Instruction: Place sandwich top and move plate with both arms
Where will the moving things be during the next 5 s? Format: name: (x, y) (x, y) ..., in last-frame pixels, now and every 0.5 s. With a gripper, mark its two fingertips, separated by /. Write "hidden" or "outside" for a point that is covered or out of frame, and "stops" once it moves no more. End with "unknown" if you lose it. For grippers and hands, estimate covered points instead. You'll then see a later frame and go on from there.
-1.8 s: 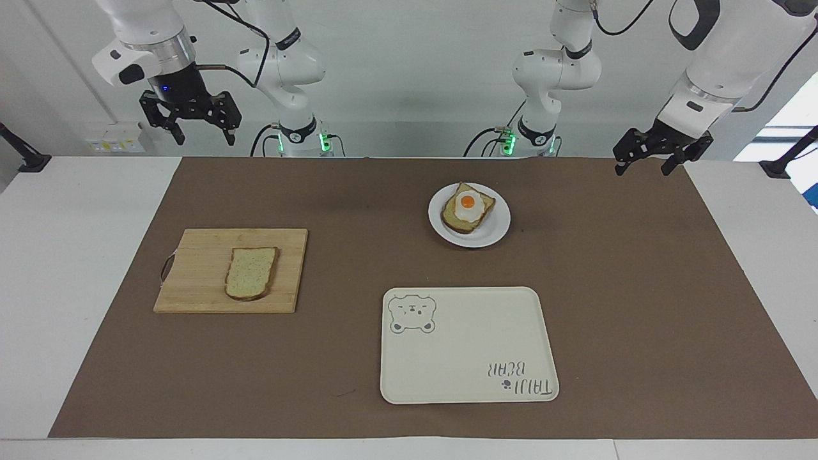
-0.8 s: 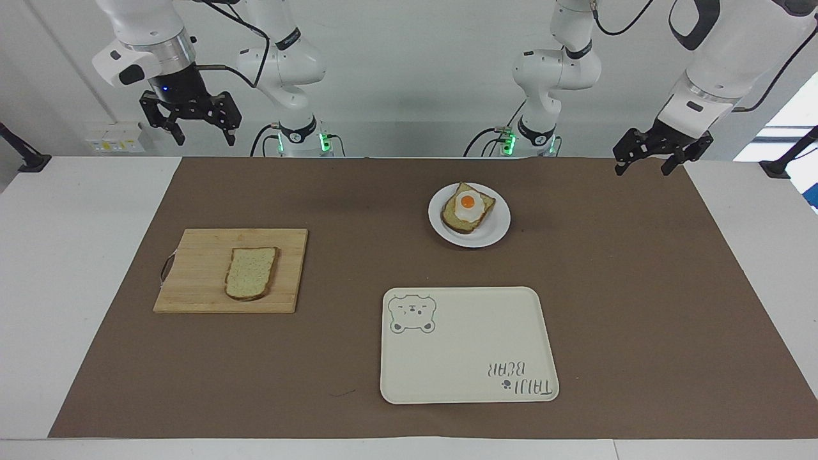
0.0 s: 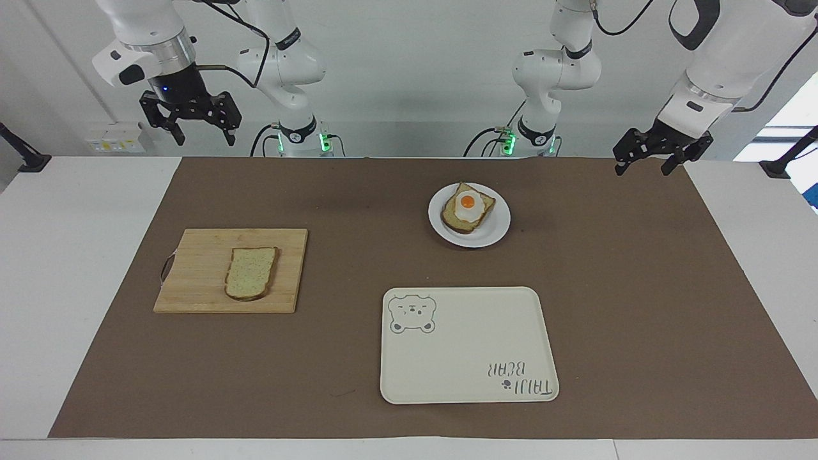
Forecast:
robot's left gripper: (621, 172)/(664, 171) (621, 172)/(664, 171) (621, 172)/(664, 171) (621, 172)/(664, 171) (621, 172)/(664, 171) (621, 172)/(664, 171) (621, 172)/(664, 171) (620, 172)/(663, 171) (613, 171)/(656, 171) (582, 167)/(626, 171) (570, 164)/(613, 170)
robot's right gripper: (183, 141)/(230, 142) (183, 141)/(230, 142) (183, 141)/(230, 142) (183, 141)/(230, 142) (183, 141)/(230, 142) (184, 142)/(230, 143) (182, 168)/(228, 168) (183, 205)/(226, 205) (192, 248)/(230, 247) (201, 268)/(238, 263) (213, 275)/(247, 269)

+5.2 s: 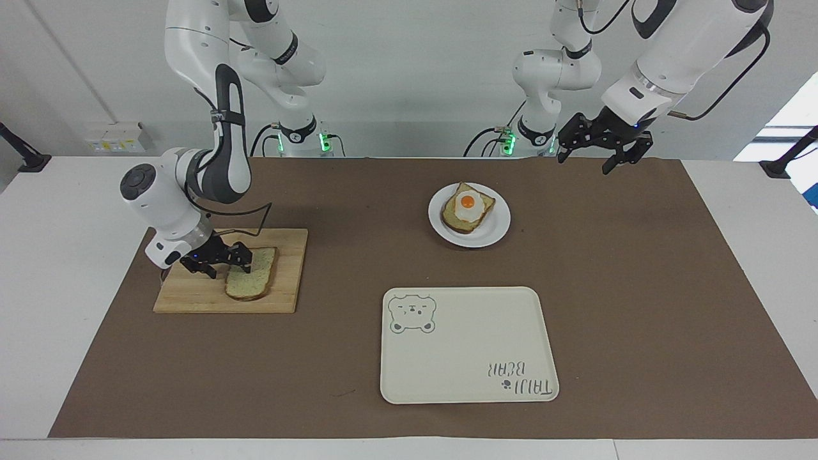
plain bread slice: (252, 272) (249, 272) (249, 271) (249, 271) (256, 261) (291, 247) (344, 234) (402, 218) (450, 209) (476, 207) (478, 203)
robot's left gripper: (563, 160)/(604, 170) (554, 163)/(590, 179) (547, 167)/(579, 186) (546, 176)/(574, 196) (532, 189)/(554, 209) (517, 198)/(535, 218) (510, 199)/(523, 218) (502, 198)/(512, 216) stops
robot's right gripper: (215, 275)/(247, 270) (232, 276)/(241, 275) (234, 276)/(238, 275) (234, 274)/(237, 274) (234, 264)/(237, 263) (274, 247)/(277, 246) (326, 236)/(330, 235) (379, 218)/(383, 218) (435, 207)/(439, 207) (460, 209)/(464, 208) (463, 203)/(466, 202)

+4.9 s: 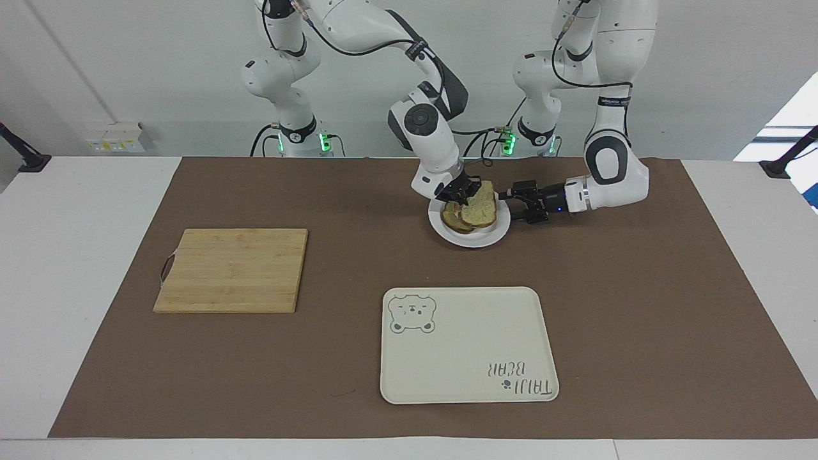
plain bread slice: (478, 203) (479, 203) (479, 203) (476, 202) (476, 201) (478, 198) (481, 197) (481, 197) (482, 200) (488, 213) (494, 236)
white round plate: (469, 215) (469, 215) (469, 215) (469, 215) (468, 214) (467, 213) (467, 212) (467, 214) (468, 217) (474, 231) (480, 257)
toast with fried egg: (468, 208) (468, 208) (468, 208) (468, 208) (466, 208) (465, 207) (464, 206) (464, 207) (465, 211) (470, 225) (476, 249)
robot's left gripper: (499, 199)/(509, 218) (499, 199)/(508, 218) (499, 199)/(508, 218) (498, 204)/(503, 215) (498, 205)/(503, 214) (499, 209)/(501, 212) (501, 212)/(502, 213) (501, 212)/(502, 213) (505, 215)/(505, 215) (512, 228)/(513, 229) (524, 251)/(525, 252)
robot's right gripper: (462, 204)/(466, 204) (461, 203)/(467, 202) (443, 211)/(472, 204) (408, 216)/(442, 209) (341, 219)/(379, 215) (282, 221)/(322, 218) (243, 180)/(284, 180) (200, 163)/(243, 164) (187, 148)/(232, 150) (177, 148)/(225, 149) (179, 142)/(226, 142)

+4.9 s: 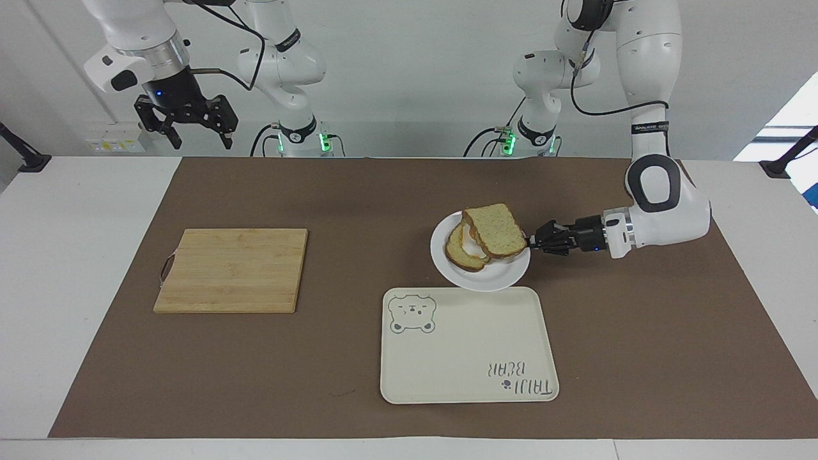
plain bread slice: (493, 230) (497, 255) (492, 279) (485, 300) (481, 305) (481, 312) stops
white round plate: (479, 250) (483, 276) (478, 302) (472, 324) (466, 327) stops
toast with fried egg: (476, 243) (478, 267) (473, 292) (467, 314) (463, 317) stops
robot's left gripper: (521, 245)/(522, 245) (526, 269)/(527, 270) (520, 296)/(520, 297) (518, 313)/(518, 314) (506, 320)/(506, 321) (516, 318)/(524, 325) (542, 308)/(559, 320) (579, 293)/(609, 303) (620, 270)/(659, 275) (634, 228)/(675, 230) (623, 184)/(666, 186)

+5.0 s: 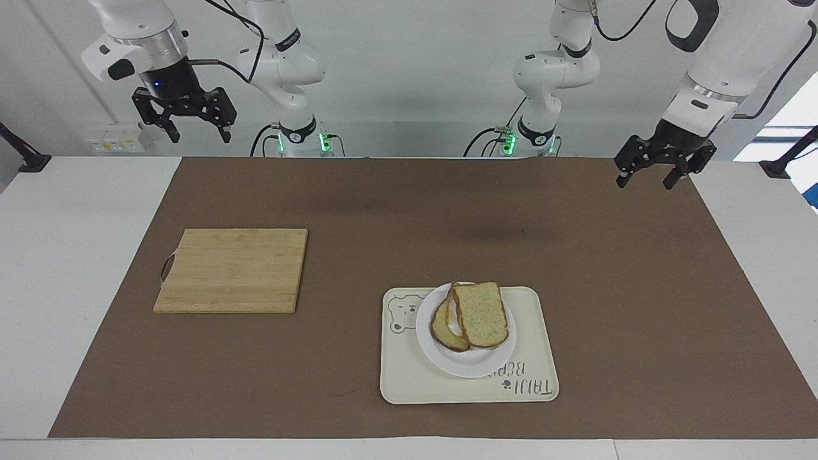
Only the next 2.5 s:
robot's left gripper: (623, 184)/(666, 185) (614, 174)/(657, 175) (602, 169)/(646, 171) (606, 166)/(650, 168) stops

